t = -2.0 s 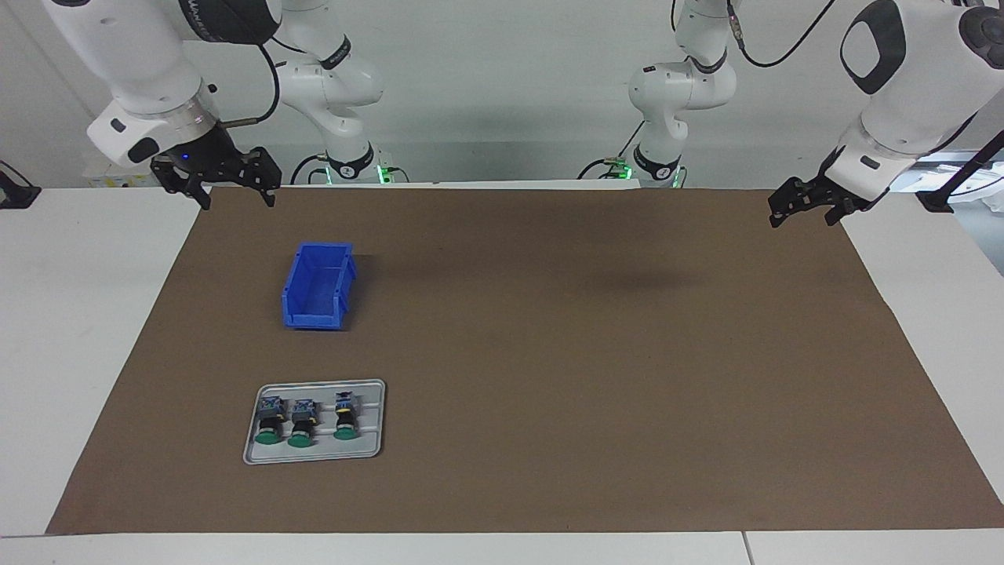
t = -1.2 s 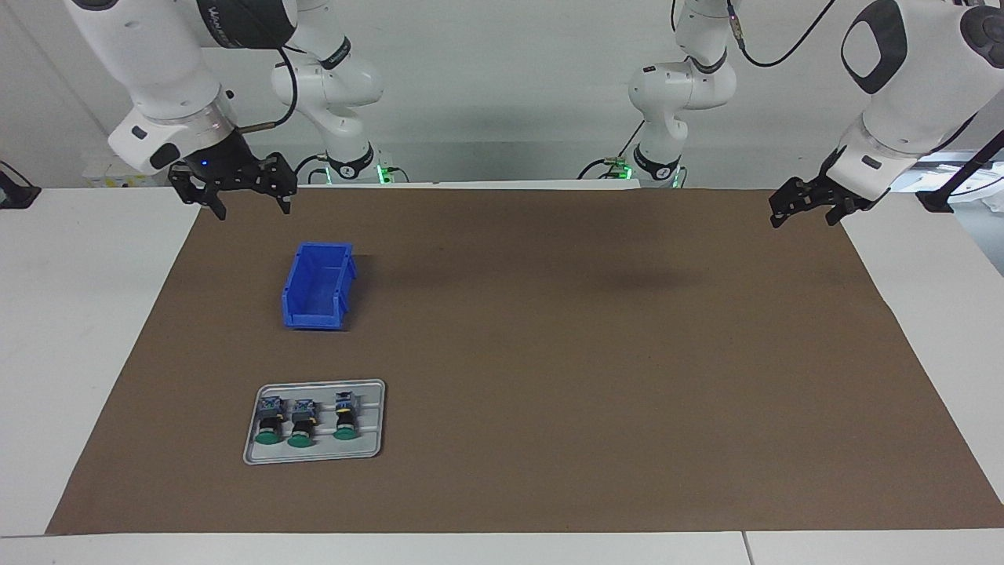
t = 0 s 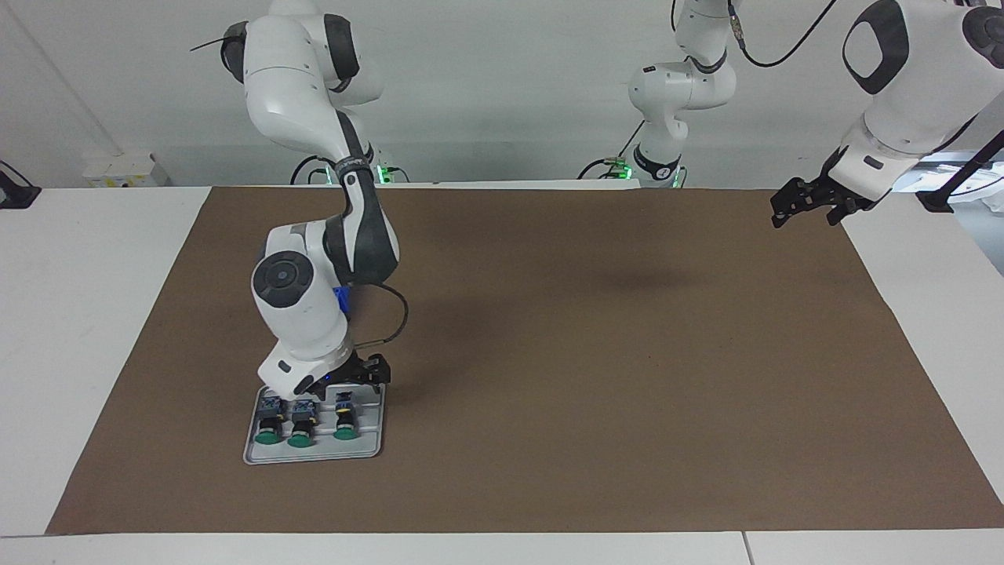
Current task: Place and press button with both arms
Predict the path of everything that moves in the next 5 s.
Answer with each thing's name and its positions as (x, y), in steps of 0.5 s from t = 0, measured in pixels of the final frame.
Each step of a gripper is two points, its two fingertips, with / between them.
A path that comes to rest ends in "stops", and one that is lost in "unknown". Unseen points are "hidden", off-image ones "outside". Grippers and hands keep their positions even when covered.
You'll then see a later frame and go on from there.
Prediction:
green-capped push button: (345, 416) (345, 416) (345, 416) (345, 416) (352, 397) (396, 341) (472, 297) (515, 291) (518, 302) (521, 314) (519, 317)
robot's right gripper: (325, 396)/(375, 390) (317, 413)/(368, 406) (325, 418)/(368, 412) (336, 417)/(357, 414) (337, 405)/(354, 403) (387, 328)/(405, 327) (466, 286)/(482, 291) (522, 286)/(533, 296) (530, 302)/(535, 315) (523, 308)/(525, 321) (518, 302)/(526, 333)

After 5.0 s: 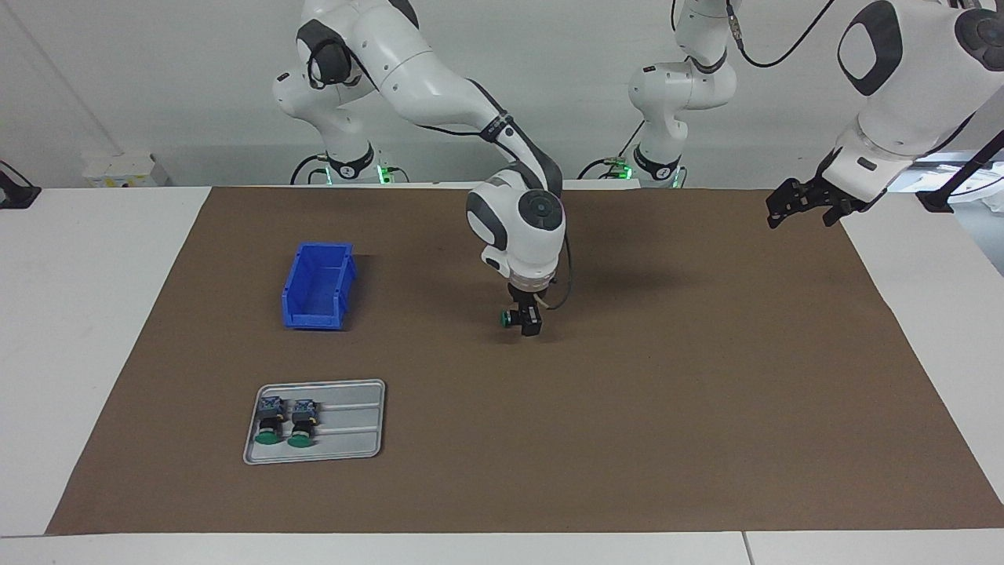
robot's left gripper: (775, 223)/(827, 220) (776, 223)/(827, 220) (769, 229)/(818, 220) (723, 238)/(768, 223) (681, 253)/(719, 230) (637, 286)/(663, 253) (576, 303)/(587, 266) (540, 319)/(541, 281) (517, 326)/(517, 289) (515, 333)/(514, 297) (512, 335)/(511, 303)
robot's right gripper: (518, 303)/(526, 332) (475, 275)/(487, 313) (360, 251)/(384, 288) (219, 202)/(264, 225) (198, 208)/(258, 210) stops

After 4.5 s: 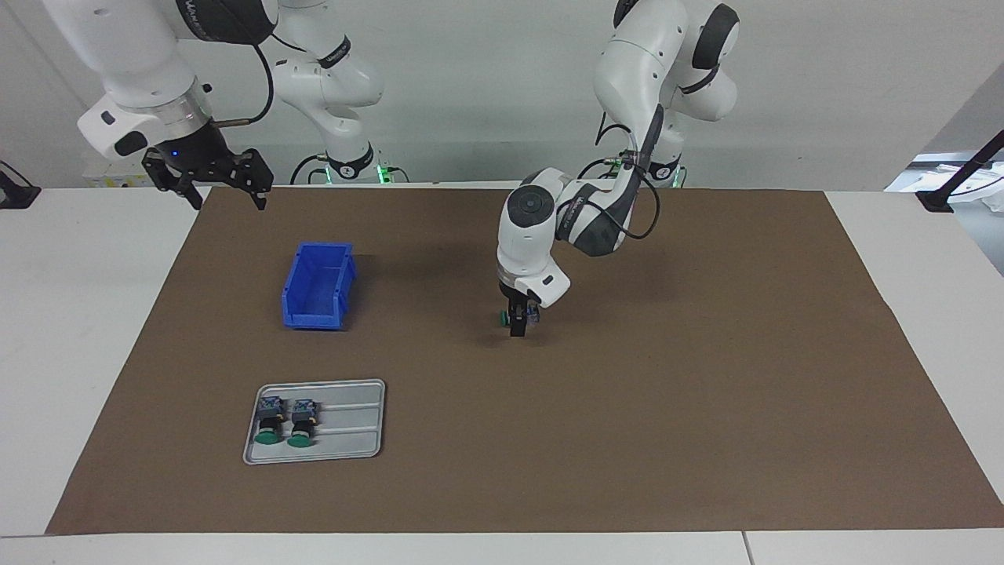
green-capped push button: (519, 317) (520, 318) (520, 318) (521, 319) (534, 311) (547, 303) (541, 308) (542, 308) (545, 311) (547, 303) (547, 303)
robot's left gripper: (516, 333)/(514, 297) (512, 335)/(511, 302) (511, 327)/(511, 314) (512, 329)/(511, 316) (529, 324)/(529, 310) (538, 312)/(538, 299) (531, 319)/(532, 305) (531, 316)/(531, 303) (537, 320)/(536, 307) (542, 310)/(540, 298) (544, 310)/(541, 298)

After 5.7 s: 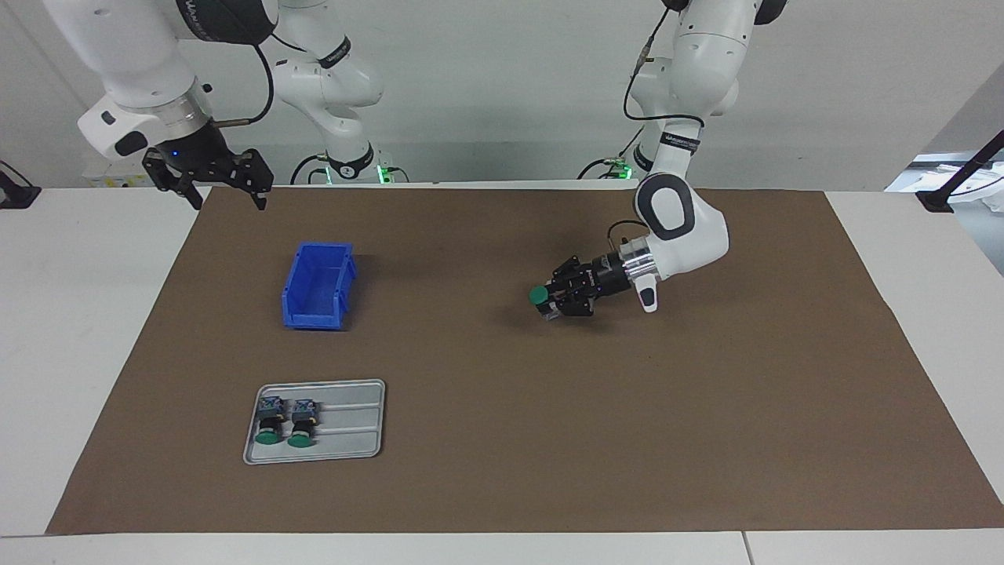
green-capped push button: (546, 303) (536, 305) (527, 307) stops
robot's left gripper: (540, 309)/(538, 297) (528, 309)/(527, 297) (523, 313)/(522, 301) (523, 315)/(521, 303) (521, 317)/(519, 304) (518, 317)/(517, 305) (518, 318)/(516, 306) (518, 318)/(516, 306) (517, 319)/(516, 307) (517, 321)/(515, 305) (526, 329)/(521, 296)

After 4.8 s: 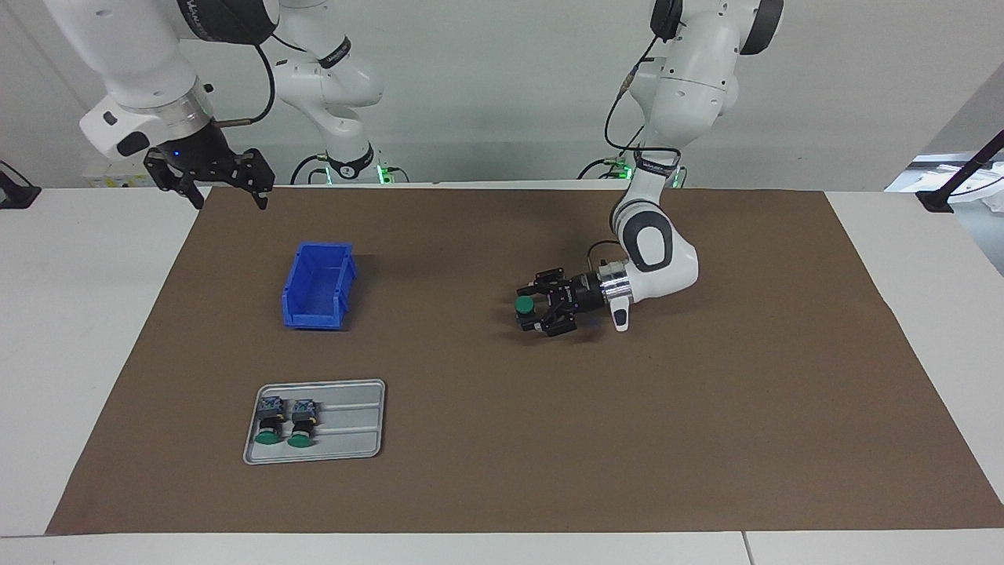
robot's left gripper: (523, 327)/(519, 298) (528, 328)/(522, 295) (549, 320)/(547, 288) (543, 307)/(551, 280) (548, 302)/(565, 280) (549, 293)/(566, 282) (540, 288)/(540, 288) (530, 301)/(530, 301) stops
robot's right gripper: (202, 204)/(261, 205) (203, 204)/(262, 204) (286, 206)/(343, 200) (447, 219)/(499, 214) (457, 241)/(508, 237) (387, 260)/(441, 256) (325, 258)/(380, 253) (316, 259)/(371, 256) stops

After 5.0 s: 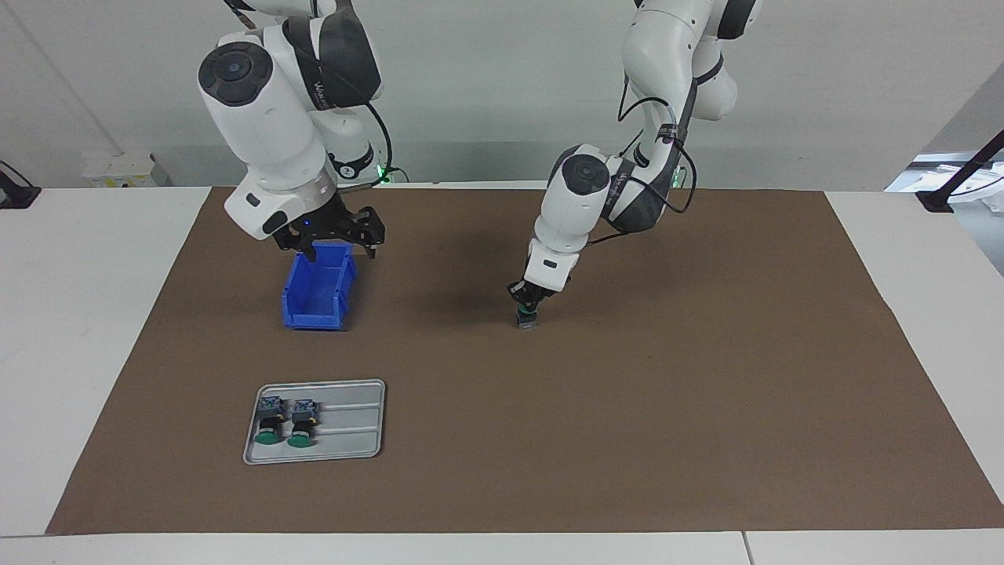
green-capped push button: (527, 314) (527, 312) (527, 312) (527, 312) (527, 312) (527, 312) (516, 310) (441, 294) (367, 278) (304, 265) (305, 274)
robot's left gripper: (529, 309)/(530, 309) (545, 303)/(559, 297) (609, 306)/(645, 288) (690, 286)/(729, 271) (747, 241)/(790, 230) (768, 219)/(815, 210) (782, 215)/(830, 205) stops
robot's right gripper: (316, 257)/(370, 254) (315, 256)/(370, 253) (371, 258)/(425, 250) (515, 265)/(562, 261) (522, 311)/(566, 307) (511, 317)/(552, 311) (511, 314)/(542, 309) (512, 312)/(530, 309) (387, 287)/(408, 282) (290, 266)/(309, 260) (300, 277)/(319, 271)

